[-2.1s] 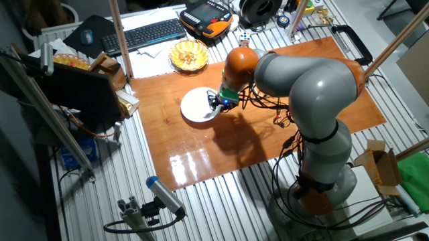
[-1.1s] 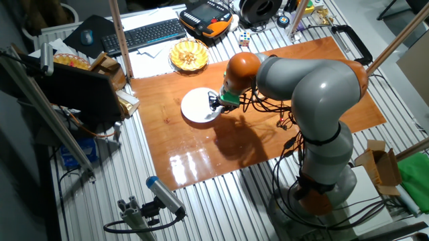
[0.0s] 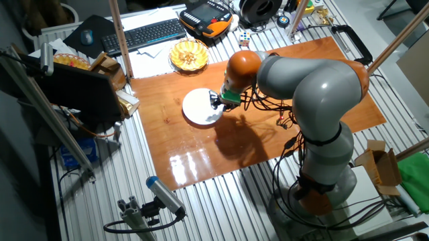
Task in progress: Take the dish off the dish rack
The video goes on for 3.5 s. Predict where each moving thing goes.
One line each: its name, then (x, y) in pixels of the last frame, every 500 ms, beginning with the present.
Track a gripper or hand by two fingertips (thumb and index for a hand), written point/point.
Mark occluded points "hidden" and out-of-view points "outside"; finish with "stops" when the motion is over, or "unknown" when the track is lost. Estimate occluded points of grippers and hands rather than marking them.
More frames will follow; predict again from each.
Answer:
human hand: outside outside outside outside (159, 8)/(158, 13) (159, 9)/(158, 15) (164, 16)/(162, 23) (168, 17)/(170, 25)
gripper: (215, 107)/(222, 109) (217, 100)/(224, 101) (225, 93)/(230, 94) (234, 91)/(234, 91) (237, 90)/(237, 90) (239, 89)/(240, 89) stops

